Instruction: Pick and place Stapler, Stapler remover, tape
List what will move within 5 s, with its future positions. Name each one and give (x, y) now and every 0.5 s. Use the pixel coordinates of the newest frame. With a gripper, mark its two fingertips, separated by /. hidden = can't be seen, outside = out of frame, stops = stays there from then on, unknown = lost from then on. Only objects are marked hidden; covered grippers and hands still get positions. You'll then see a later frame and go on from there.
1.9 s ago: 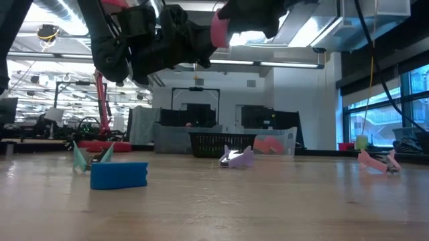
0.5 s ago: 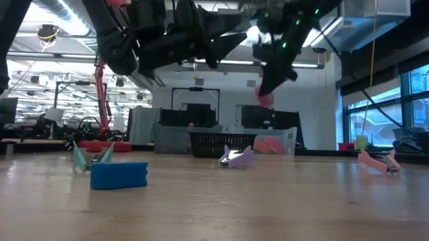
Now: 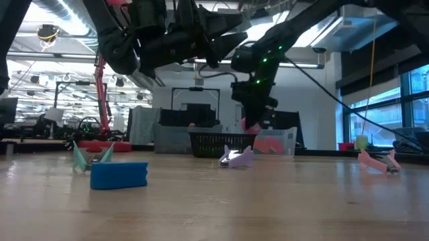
pink tape roll: (251, 127) (260, 144) stops
robot's left gripper: (248, 34)/(245, 19) (248, 36)/(245, 20) (248, 36)/(245, 20) (237, 31)/(230, 15) (190, 84)/(192, 74) (159, 112)/(159, 105) (161, 104)/(171, 102) (168, 97)/(179, 94) stops
robot's right gripper: (247, 128)/(248, 128) (250, 142)/(251, 142) (248, 113)/(256, 113) (311, 85)/(317, 89) (307, 77)/(298, 92) (298, 98)/(286, 105) (265, 130)/(255, 126) (244, 139)/(236, 134) (278, 149)/(265, 144) (263, 145)/(253, 140) (254, 158)/(248, 154)

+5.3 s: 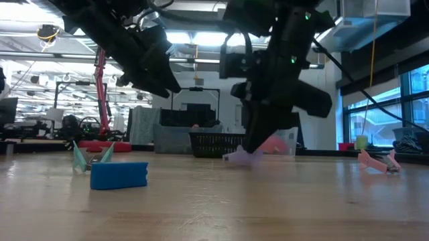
lavender stapler: (243, 157) (241, 123) (194, 82) (195, 123) hidden hidden hidden hidden hidden hidden hidden
robot's left gripper: (169, 97)/(180, 93) (164, 67)/(175, 62) (144, 51)/(155, 45) (145, 52)/(156, 47) (146, 52)/(157, 47) (145, 56)/(155, 51) (149, 57)/(158, 49) (149, 57)/(158, 49) (149, 59)/(158, 53) (149, 62)/(159, 58) (150, 64)/(160, 61)
robot's right gripper: (251, 151)/(250, 151) (246, 116)/(246, 116) (198, 78)/(198, 78) (199, 118)/(199, 118) (203, 128)/(205, 128) (209, 71)/(210, 75) (259, 1)/(252, 14) (372, 62)/(365, 69) outside outside outside

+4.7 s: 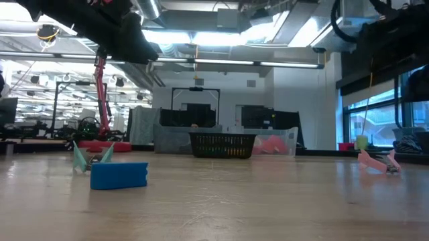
purple tape roll: hidden hidden hidden (310, 99) (287, 104) (268, 112) (269, 127) (270, 137) (271, 139) stops
robot's left gripper: (149, 63)/(159, 59) (150, 65)/(160, 61) (151, 65)/(161, 61) (152, 65)/(161, 60) (153, 65)/(162, 60) (153, 65)/(162, 60) (153, 65)/(162, 60) (153, 65)/(162, 60) (152, 66)/(161, 60) (160, 68)/(159, 56) (154, 117)/(146, 97)
robot's right gripper: outside outside outside (293, 104)/(292, 105) (271, 111)/(271, 111) (269, 111)/(270, 111) (270, 136)/(271, 136) (270, 134)/(273, 132) (262, 79)/(267, 84) (278, 69)/(271, 84) (277, 86)/(273, 99)

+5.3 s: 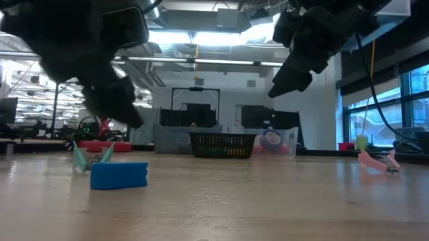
blue staple remover: (119, 175) (119, 175) (115, 174) (163, 119) (161, 144) (148, 158) stops
mint green stapler: (92, 159) (92, 159) (92, 159) (92, 159) (92, 159) (92, 159) (92, 159) (94, 157) (98, 154) (102, 151) (115, 127)
robot's left gripper: (141, 123)/(122, 89) (145, 189)/(138, 169) (127, 199)/(125, 199) (180, 125)/(178, 123) (164, 165)/(163, 166) (155, 154)/(147, 159) (122, 127)/(93, 124) (101, 136)/(61, 135) (85, 156)/(47, 159) (88, 165)/(78, 168) (106, 138)/(103, 139)
robot's right gripper: (274, 84)/(270, 96) (276, 85)/(269, 95) (276, 85)/(267, 93) (273, 81)/(265, 91) (272, 81)/(265, 91) (273, 81)/(265, 91) (271, 79)/(264, 90) (270, 78)/(263, 89) stops

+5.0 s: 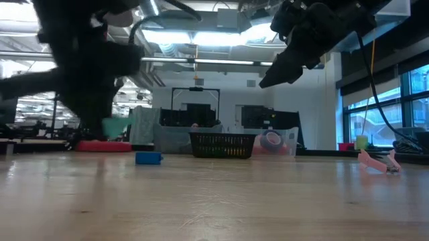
blue staple remover: (148, 158) (148, 158) (148, 158) (148, 158) (148, 158) (148, 158) (148, 158) (153, 152) (175, 125) (192, 102) hidden
mint green stapler: (115, 127) (180, 105) hidden hidden hidden hidden hidden hidden hidden hidden hidden
robot's left gripper: (106, 138)/(103, 139) (172, 110)/(171, 112) (182, 114)/(183, 116) (181, 117)/(183, 119) (168, 127)/(167, 122) (163, 126)/(158, 114) (165, 124)/(156, 113) (160, 146)/(146, 147) (149, 162)/(146, 163) (199, 102)/(199, 102) (207, 135)/(207, 136)
robot's right gripper: (268, 76)/(261, 87) (266, 73)/(259, 84) (265, 79)/(259, 86) (265, 80)/(259, 87) (266, 81)/(260, 88) (265, 80)/(260, 88) (265, 80)/(260, 88) (264, 78)/(258, 86) (262, 77)/(257, 84) (259, 76)/(255, 82) (264, 92)/(272, 89)

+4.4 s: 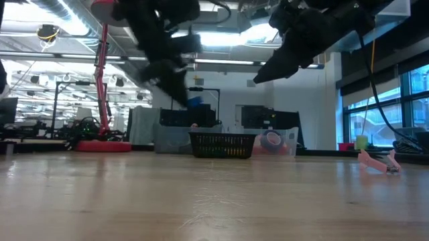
pink stapler: (379, 162) (379, 162) (379, 162) (379, 162) (379, 162) (379, 162) (379, 162) (379, 162) (376, 162) (369, 161) (344, 125)
robot's left gripper: (184, 110)/(183, 111) (209, 126)/(209, 127) (212, 142)/(212, 142) (209, 135)/(212, 140) (218, 85)/(223, 79) (181, 53)/(179, 40) (175, 48)/(174, 35) (175, 50)/(174, 39) stops
robot's right gripper: (260, 75)/(255, 83) (261, 90)/(269, 88) (265, 93)/(273, 91) (265, 93)/(273, 91) (323, 102)/(337, 100) (357, 94)/(375, 102) (374, 102)/(397, 113) (382, 135)/(405, 140) (375, 158)/(393, 165) (379, 160)/(380, 161) (354, 125)/(354, 125)

